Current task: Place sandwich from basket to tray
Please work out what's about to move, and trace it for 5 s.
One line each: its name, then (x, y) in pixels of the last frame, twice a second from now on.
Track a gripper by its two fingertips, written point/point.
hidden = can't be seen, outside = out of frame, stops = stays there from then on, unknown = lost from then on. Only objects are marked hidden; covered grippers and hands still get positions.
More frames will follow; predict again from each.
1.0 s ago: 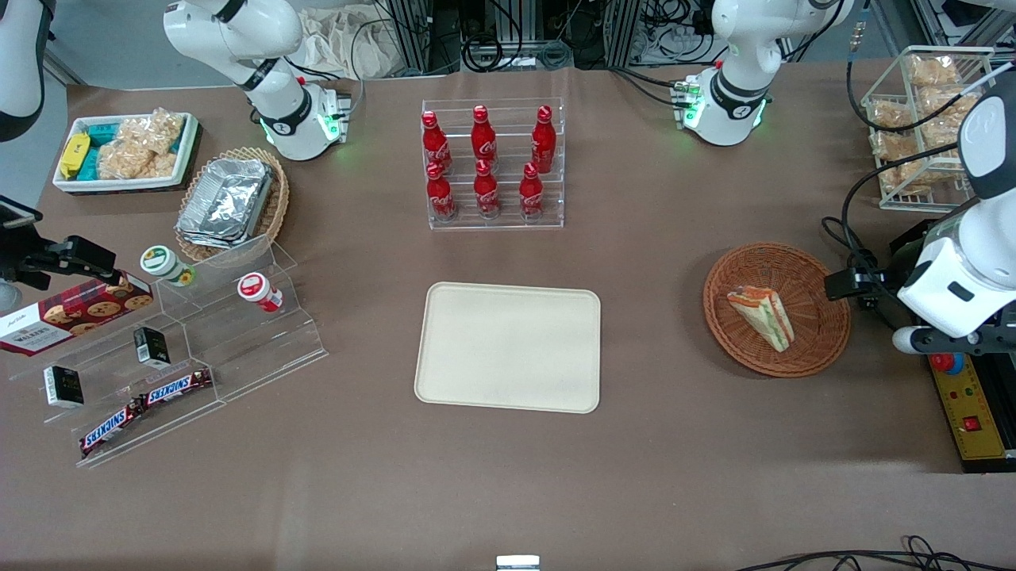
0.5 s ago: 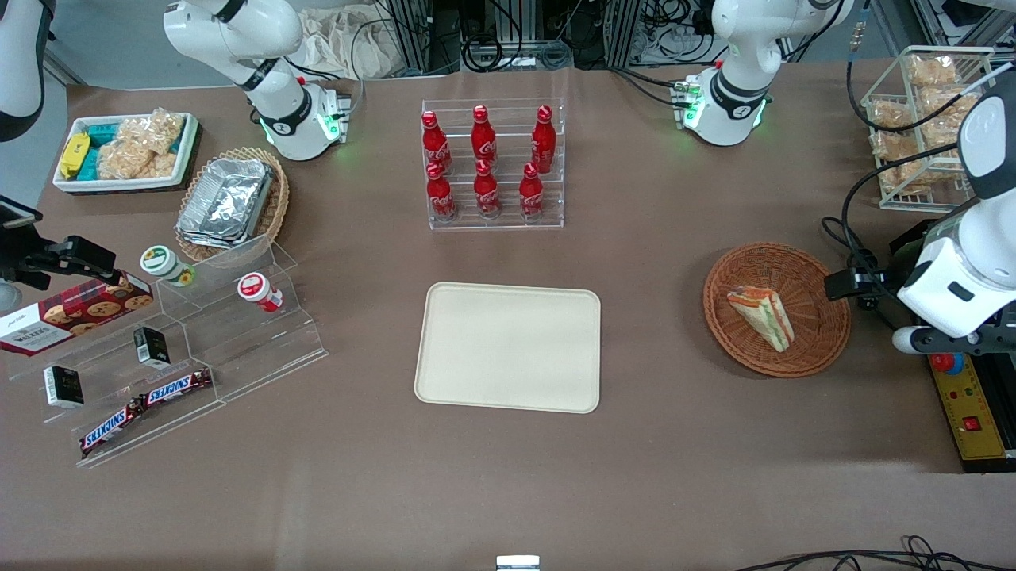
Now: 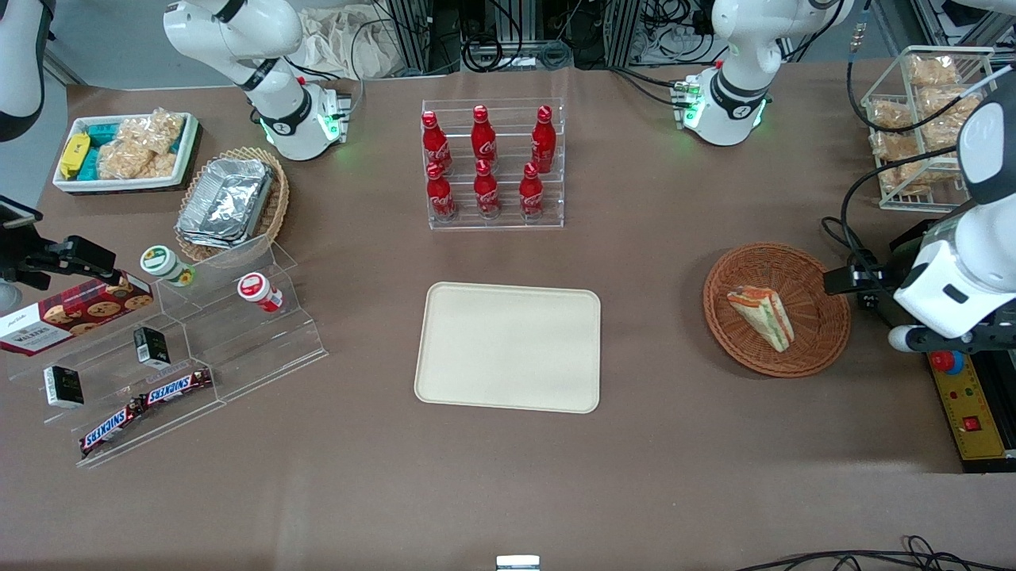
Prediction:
wrapped triangular sandwich: (764, 314) (764, 314) (764, 314) (764, 314) (764, 314) (777, 310) (791, 306) (803, 303) hidden hidden hidden
gripper: (830, 294)/(893, 291) (787, 308)/(841, 304) (760, 318)/(806, 307) (764, 330)/(803, 312) (754, 331)/(790, 312) (755, 325)/(783, 310) (773, 318)/(782, 313) (810, 311)/(818, 307) (737, 311)/(746, 308) (633, 319)/(641, 318) (584, 324)/(592, 324)

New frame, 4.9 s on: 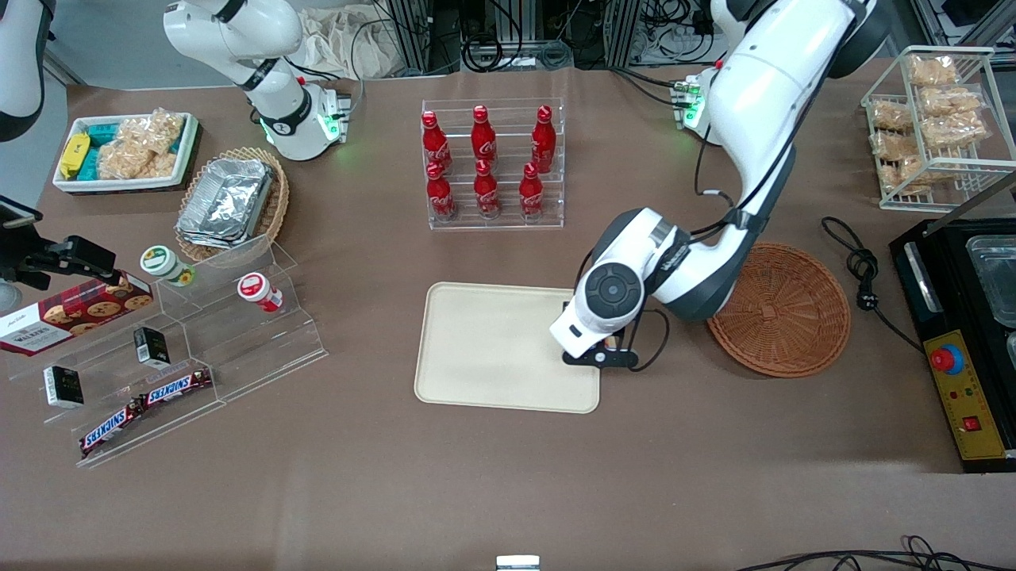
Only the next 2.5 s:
gripper: (593, 320)/(601, 320) (573, 332)/(581, 333) (564, 334)/(590, 336) (582, 325)/(628, 326) (668, 313)/(723, 311) (769, 285)/(831, 283)

